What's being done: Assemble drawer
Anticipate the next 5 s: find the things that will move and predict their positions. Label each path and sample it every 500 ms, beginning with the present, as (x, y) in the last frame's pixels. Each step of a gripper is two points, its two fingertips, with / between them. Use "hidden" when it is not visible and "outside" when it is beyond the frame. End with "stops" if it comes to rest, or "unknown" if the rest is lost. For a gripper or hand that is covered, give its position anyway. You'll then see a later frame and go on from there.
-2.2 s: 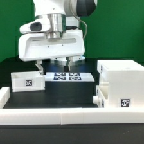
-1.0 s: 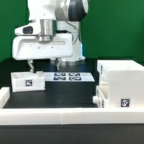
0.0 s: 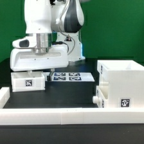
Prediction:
white drawer with knob: (28, 81) (29, 81) (41, 79) (53, 74) (53, 75) (60, 77) (64, 79) (68, 81) (72, 83) (73, 84) (76, 84)
gripper: (33, 82)/(48, 81) (40, 82)/(42, 82) (49, 81)/(50, 80) (63, 75)/(64, 74) (61, 75)/(62, 75) (61, 76)/(62, 76) (58, 76)/(58, 76) (62, 80)/(62, 79) (64, 80)/(64, 79) (66, 81)/(66, 80) (67, 82)/(67, 81)

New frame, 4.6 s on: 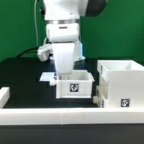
white drawer with knob: (74, 84) (76, 84) (78, 84) (84, 86) (86, 86) (88, 86) (89, 86) (90, 86) (91, 86) (93, 86) (95, 86)
gripper: (64, 82)/(64, 81) (68, 82)/(68, 81) (69, 82)/(69, 82) (74, 83)/(73, 83) (76, 84)/(76, 83) (77, 84)/(76, 83) (80, 83)/(80, 83) (80, 84)/(80, 83) (80, 84)/(80, 83) (82, 84)/(82, 83) (85, 84)/(84, 83)

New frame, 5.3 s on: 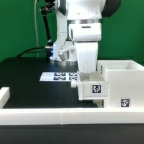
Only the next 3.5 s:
white drawer with knob: (95, 86) (95, 86) (95, 86) (95, 86) (95, 86) (100, 86) (108, 86) (116, 86)
gripper: (86, 84)/(85, 80) (84, 72)/(84, 66) (68, 65)/(69, 60) (60, 77)/(60, 70) (66, 88)/(65, 80) (77, 93)/(75, 84) (80, 94)/(78, 85) (95, 94)/(90, 85)

